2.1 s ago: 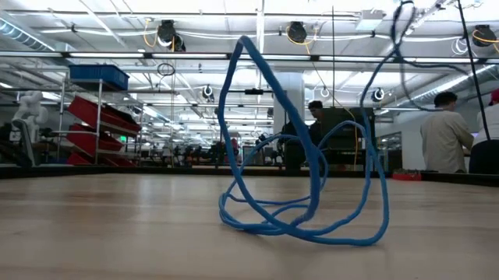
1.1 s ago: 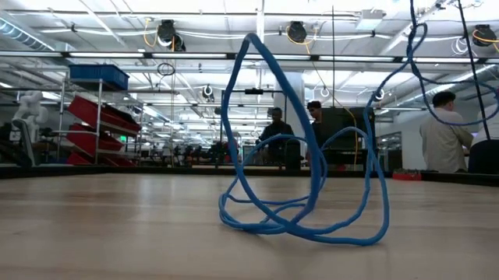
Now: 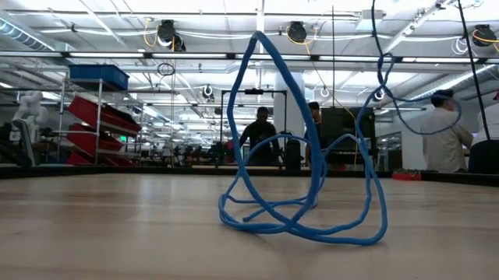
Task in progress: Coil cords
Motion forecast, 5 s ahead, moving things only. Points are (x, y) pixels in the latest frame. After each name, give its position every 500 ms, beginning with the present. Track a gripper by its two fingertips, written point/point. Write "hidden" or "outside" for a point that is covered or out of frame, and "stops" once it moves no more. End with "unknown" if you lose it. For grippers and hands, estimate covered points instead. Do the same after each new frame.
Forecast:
blue cord: (318, 157) (319, 157) (315, 155) (329, 149) (352, 140) (356, 143) (356, 143) (356, 145) (339, 137) (269, 113) hidden
right gripper: outside outside outside outside outside outside outside (361, 8)/(366, 4) (356, 16)/(366, 10) outside outside

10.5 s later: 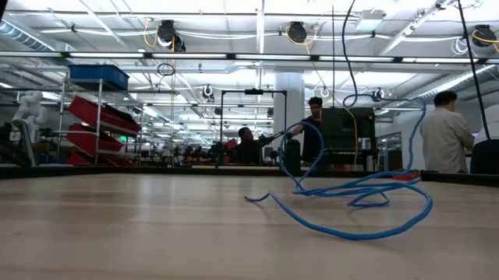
blue cord: (356, 176) (358, 177) (360, 177) (359, 177) (358, 177) (357, 177) (356, 177) (356, 177) (362, 176) (357, 171) (343, 164)

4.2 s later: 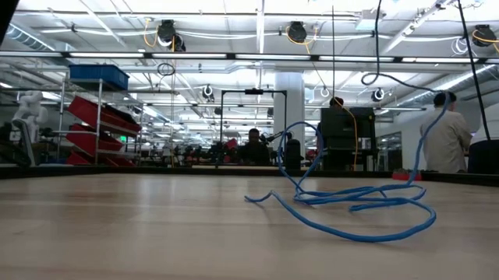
blue cord: (363, 175) (354, 168) (335, 162) (338, 163) (348, 171) (345, 166) (349, 166) (347, 166) (347, 166) (346, 164) (347, 161)

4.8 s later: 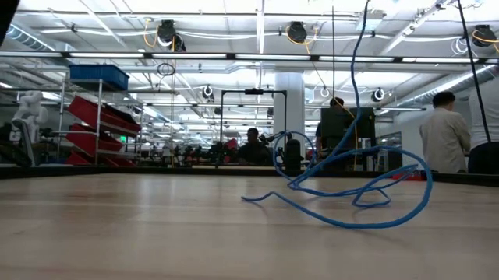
blue cord: (345, 162) (350, 161) (354, 160) (359, 154) (365, 140) (357, 136) (346, 135) (355, 138) (366, 139) (377, 136) (384, 136)

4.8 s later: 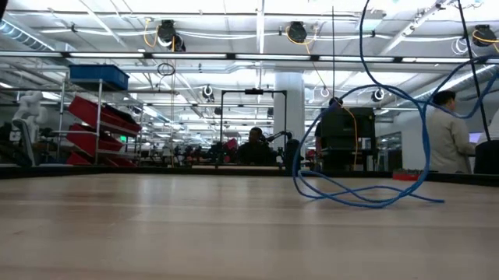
blue cord: (387, 135) (381, 138) (376, 140) (368, 142) (379, 147) (401, 148) (367, 124) (319, 94) (296, 97) (289, 122) (282, 147)

